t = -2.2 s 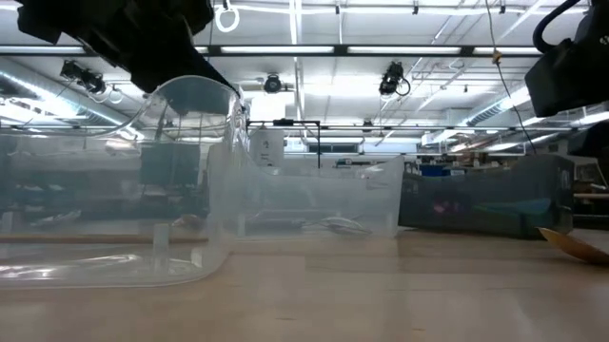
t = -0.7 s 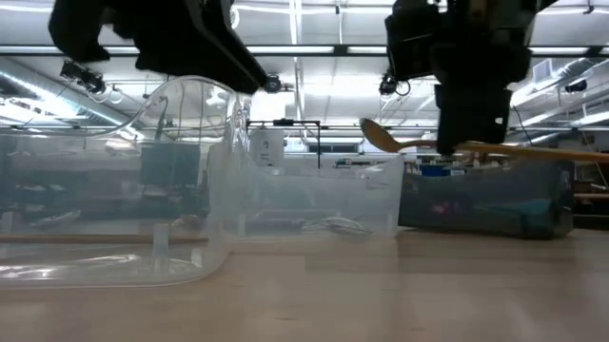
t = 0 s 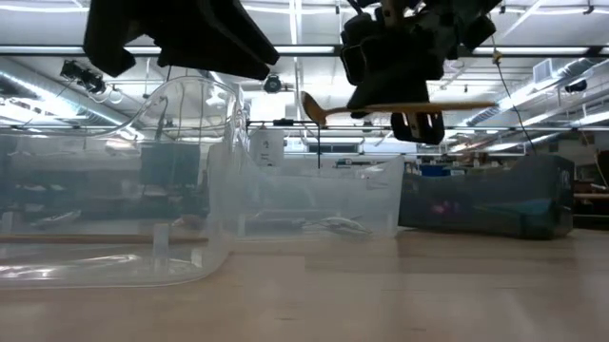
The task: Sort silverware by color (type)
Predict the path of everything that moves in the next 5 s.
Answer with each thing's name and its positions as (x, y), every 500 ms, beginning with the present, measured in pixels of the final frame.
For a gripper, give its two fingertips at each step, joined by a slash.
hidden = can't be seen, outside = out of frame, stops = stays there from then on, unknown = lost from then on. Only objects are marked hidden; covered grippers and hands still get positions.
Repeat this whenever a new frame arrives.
long wooden spoon: (385, 108) (393, 72) (435, 73) (444, 62) (427, 36) (386, 45) (350, 67) (241, 63) (131, 59) (92, 108) (99, 194)
robot's left gripper: (276, 59)/(267, 73) (287, 52)/(277, 71) (323, 55)/(310, 67) (334, 50)/(316, 54) (324, 46)/(315, 46) (316, 47)/(313, 47) (269, 57)/(265, 56) (139, 38)/(134, 36) outside outside outside
robot's right gripper: (355, 109)/(355, 110) (346, 77)/(347, 79) (403, 87)/(403, 89) (394, 60)/(394, 62) (380, 34)/(380, 36) (359, 32)/(357, 54) (368, 23)/(361, 66) (378, 51)/(371, 87) (369, 77)/(365, 103) (367, 79)/(363, 105) (372, 76)/(367, 102)

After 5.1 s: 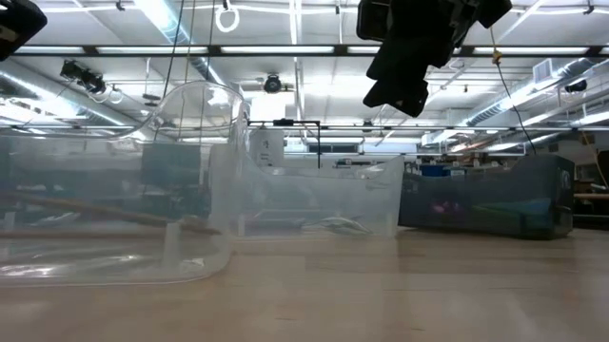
long wooden spoon: (100, 211) (104, 231) stops
robot's left gripper: outside (17, 74)/outside (49, 113)/(48, 112) (34, 157)/(33, 160) (10, 188)/(10, 190) (19, 206)/(20, 209) outside/(1, 228) (8, 212)/(9, 218) outside outside (43, 228)/(52, 229)
robot's right gripper: (372, 75)/(368, 102) (366, 81)/(363, 105) (360, 79)/(358, 100) (356, 65)/(350, 88) (345, 58)/(338, 82) (342, 75)/(334, 95) (345, 77)/(336, 97) (354, 71)/(343, 92) (354, 59)/(341, 83) (369, 47)/(351, 74) (457, 52)/(413, 82)

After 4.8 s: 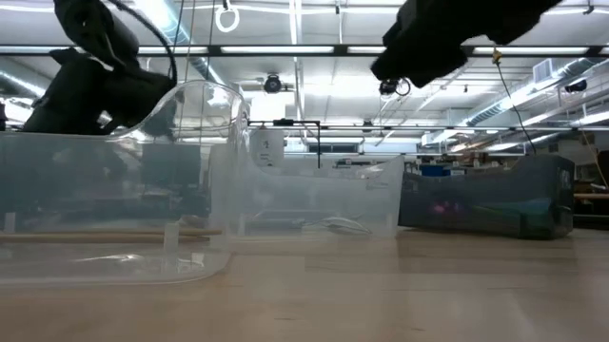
silver spoon with gray handle: (55, 219) (71, 221) (78, 221) (78, 221) (78, 221) (79, 222) (80, 223) (83, 223) (92, 223) (104, 224) (110, 224)
robot's left gripper: outside/(4, 236) (40, 214)/(48, 215) outside outside (23, 224)/(24, 226) (38, 214)/(38, 214) (56, 212)/(58, 218) (70, 232)/(71, 236) (87, 226)/(88, 228) (127, 206)/(127, 206) (156, 200)/(158, 202)
robot's right gripper: (411, 45)/(379, 74) (520, 28)/(453, 68) (551, 26)/(472, 67) (564, 36)/(481, 75) (583, 75)/(498, 103) (578, 76)/(495, 103) (579, 72)/(495, 100) (579, 66)/(495, 96) stops

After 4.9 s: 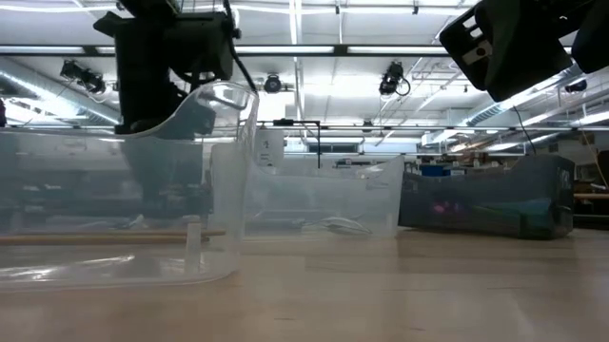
silver spoon with gray handle: (110, 224) (110, 224) (114, 224) (114, 224) (145, 206) (200, 158) (277, 103) (306, 129) (306, 167) (305, 204) (304, 219)
robot's left gripper: (151, 200)/(153, 202) (151, 209)/(148, 214) (138, 231)/(134, 235) (134, 234)/(133, 235) (163, 200)/(163, 200) (217, 154)/(217, 154) (308, 81)/(308, 81) (326, 125)/(326, 125) (315, 178)/(314, 179) (312, 143)/(314, 142) (302, 134)/(305, 132)
robot's right gripper: (580, 66)/(495, 97) (585, 64)/(499, 95) (605, 54)/(509, 90) (603, 54)/(508, 90) (595, 56)/(504, 91) (603, 66)/(511, 100) (604, 173)/(538, 178) outside/(546, 169) outside/(543, 163) outside/(538, 156) (607, 144)/(538, 155)

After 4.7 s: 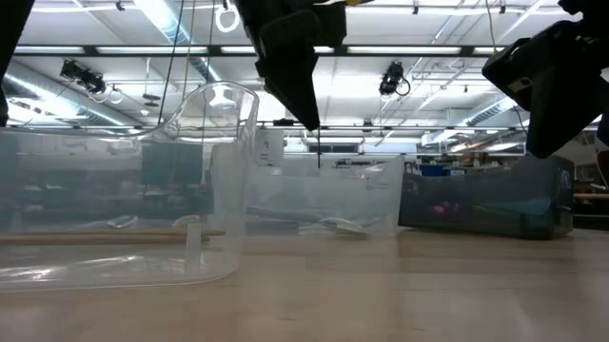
robot's left gripper: (313, 129)/(316, 127) (298, 138)/(302, 137) (268, 161)/(273, 162) (241, 196)/(248, 197) (226, 219)/(242, 220) (229, 221)/(242, 222) (238, 205)/(250, 205) (219, 190)/(229, 191) (217, 208)/(227, 209) (220, 209)/(228, 210) (215, 224)/(223, 226)
robot's right gripper: (607, 144)/(538, 155) outside/(538, 155) outside/(538, 152) (606, 134)/(534, 147) (605, 128)/(532, 142) (606, 125)/(532, 140) (606, 124)/(531, 139) (607, 113)/(531, 132) (600, 105)/(524, 125) (509, 95)/(463, 110) (528, 92)/(475, 110)

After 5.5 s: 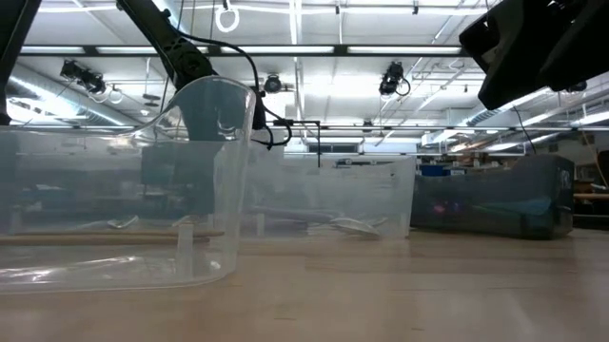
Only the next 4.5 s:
iridescent purple and teal spoon: hidden hidden (321, 150) (360, 100) (391, 50) (404, 35) (412, 39) (416, 47) (425, 57) (451, 105)
robot's left gripper: (218, 225)/(219, 226) (245, 207)/(245, 208) (309, 158)/(309, 158) (364, 100)/(365, 100) (400, 28)/(401, 27) (420, 2)/(421, 1) (419, 3)/(420, 2) (402, 48)/(413, 37) (361, 71)/(372, 65) (327, 98)/(337, 94)
robot's right gripper: (548, 86)/(488, 106) (546, 90)/(488, 109) (561, 141)/(523, 144) (483, 38)/(477, 48) (427, 43)/(434, 47) (401, 33)/(412, 35) (403, 40)/(406, 40) (406, 61)/(406, 61) (420, 80)/(420, 80) (461, 129)/(461, 129)

